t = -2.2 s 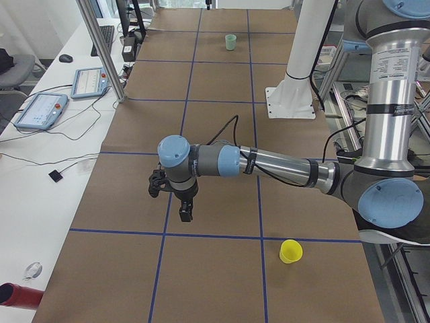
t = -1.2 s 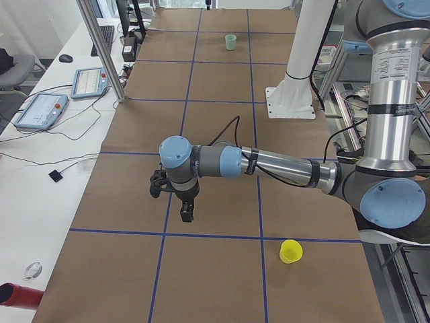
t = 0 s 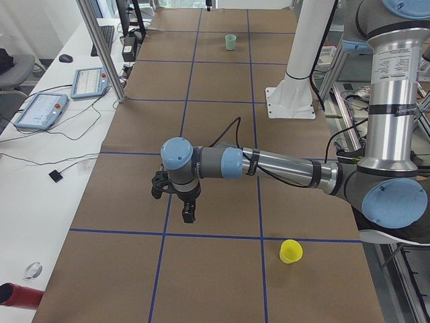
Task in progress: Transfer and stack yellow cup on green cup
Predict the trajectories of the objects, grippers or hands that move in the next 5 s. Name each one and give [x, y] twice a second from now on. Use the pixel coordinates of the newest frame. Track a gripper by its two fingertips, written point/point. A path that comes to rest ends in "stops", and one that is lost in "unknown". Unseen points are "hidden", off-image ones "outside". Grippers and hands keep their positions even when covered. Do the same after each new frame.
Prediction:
robot's left gripper: [192, 219]/[196, 196] [191, 222]/[195, 199] [189, 223]/[194, 200] [193, 220]/[194, 198] [198, 213]/[193, 194] [214, 205]/[202, 192] [239, 207]/[221, 201] [264, 208]/[243, 210] [276, 218]/[255, 223] [282, 232]/[261, 240] [289, 237]/[269, 246]
robot's right gripper: [208, 13]/[210, 8] [208, 13]/[210, 8] [208, 13]/[210, 8] [208, 14]/[210, 9] [209, 16]/[210, 11] [209, 19]/[210, 15] [210, 22]/[211, 17] [210, 25]/[209, 21] stops

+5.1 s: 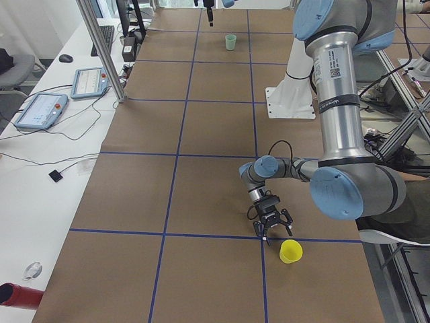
yellow cup: [291, 251] [291, 251] [291, 251] [291, 251] [291, 251] [291, 263] [290, 276] [268, 277] [217, 259] [178, 225] [150, 176]
robot's left gripper: [290, 237]/[270, 246] [294, 241]/[275, 250] [297, 247]/[278, 257] [299, 250]/[280, 259] [301, 252]/[282, 261] [304, 261]/[289, 269] [309, 278]/[293, 285] [287, 294]/[268, 297] [226, 273]/[208, 272] [170, 241]/[160, 232] [141, 185]/[139, 175]
robot's right gripper: [211, 28]/[210, 24] [211, 28]/[210, 24] [211, 28]/[210, 24] [211, 28]/[210, 24] [211, 28]/[210, 24] [212, 28]/[210, 24] [211, 28]/[210, 24] [210, 28]/[209, 24] [206, 29]/[205, 25] [201, 30]/[199, 25] [195, 30]/[194, 26]

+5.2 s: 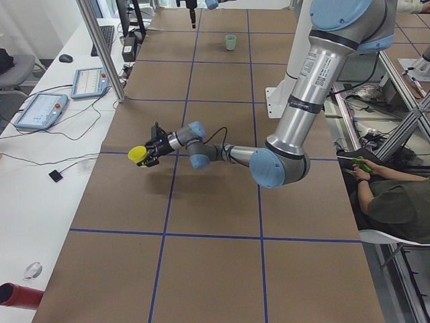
yellow cup: [139, 155] [157, 115] [174, 102] [191, 92] [208, 83] [209, 78] [208, 73] stops
robot's left gripper: [138, 163]/[138, 153] [153, 123]/[157, 113] [176, 98]/[183, 90] [193, 92]/[201, 85] [205, 88]/[213, 81] [205, 80]/[213, 74] [203, 78]/[211, 74] stops
robot's right gripper: [194, 30]/[193, 26] [187, 29]/[187, 25] [185, 34]/[186, 30] [190, 47]/[193, 44] [198, 57]/[201, 54] [205, 63]/[206, 60] [207, 64]/[208, 61] [209, 68]/[210, 64] [210, 70]/[211, 66] stops

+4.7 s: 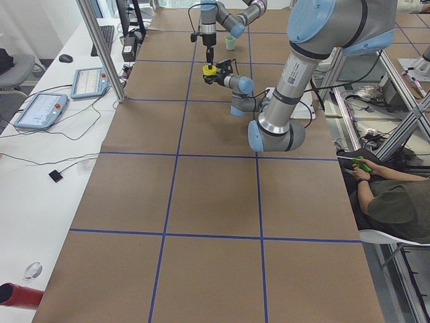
yellow cup: [210, 72] [210, 72] [210, 72] [210, 71] [207, 64] [201, 52] [202, 41] [209, 32] [215, 30] [221, 30] [226, 30]
robot's left gripper: [204, 76]/[212, 73] [204, 76]/[212, 72] [204, 76]/[213, 72] [205, 75]/[216, 70] [205, 75]/[217, 70] [203, 73]/[214, 67] [193, 76]/[203, 71] [170, 97]/[179, 90] [156, 111]/[164, 100] stops
robot's right gripper: [211, 71]/[211, 69] [211, 71]/[212, 69] [211, 71]/[212, 70] [212, 70]/[212, 70] [209, 65]/[209, 64] [200, 51]/[200, 51] [202, 39]/[202, 39] [210, 29]/[210, 29] [221, 24]/[221, 24] [225, 25]/[225, 25] [227, 27]/[227, 26]

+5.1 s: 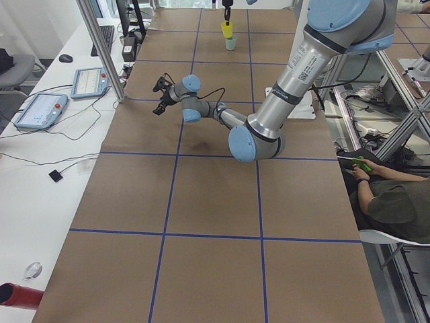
yellow cup: [227, 30] [229, 31] [229, 33] [230, 37] stops
robot's left gripper: [154, 112]/[161, 101] [155, 113]/[161, 101] [155, 113]/[161, 101] [152, 116]/[158, 104] [135, 130]/[142, 118] [118, 150]/[129, 140] [127, 171]/[136, 154] [141, 206]/[151, 187] [164, 223]/[171, 201] [173, 226]/[179, 204] [175, 232]/[183, 210]
robot's right gripper: [227, 27]/[227, 27] [229, 27]/[229, 27] [229, 28]/[229, 28] [228, 29]/[229, 25] [218, 27]/[219, 22] [203, 27]/[206, 22] [194, 21]/[196, 16] [191, 14]/[193, 8] [192, 13]/[193, 8] [193, 14]/[194, 8] [195, 15]/[196, 9]

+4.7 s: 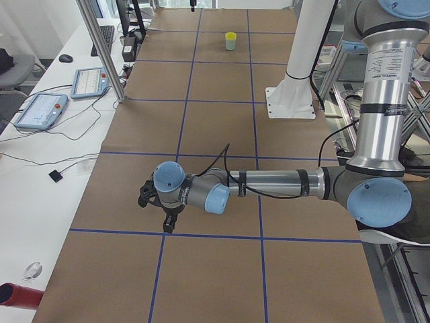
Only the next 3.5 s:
robot's left gripper: [172, 227]/[180, 205] [177, 234]/[184, 212] [180, 232]/[186, 209] [178, 230]/[185, 207] [183, 226]/[190, 203] [187, 221]/[194, 198] [186, 218]/[194, 195] [188, 215]/[195, 193]
robot's right gripper: [193, 14]/[195, 8] [197, 16]/[198, 10] [199, 16]/[200, 10] stops

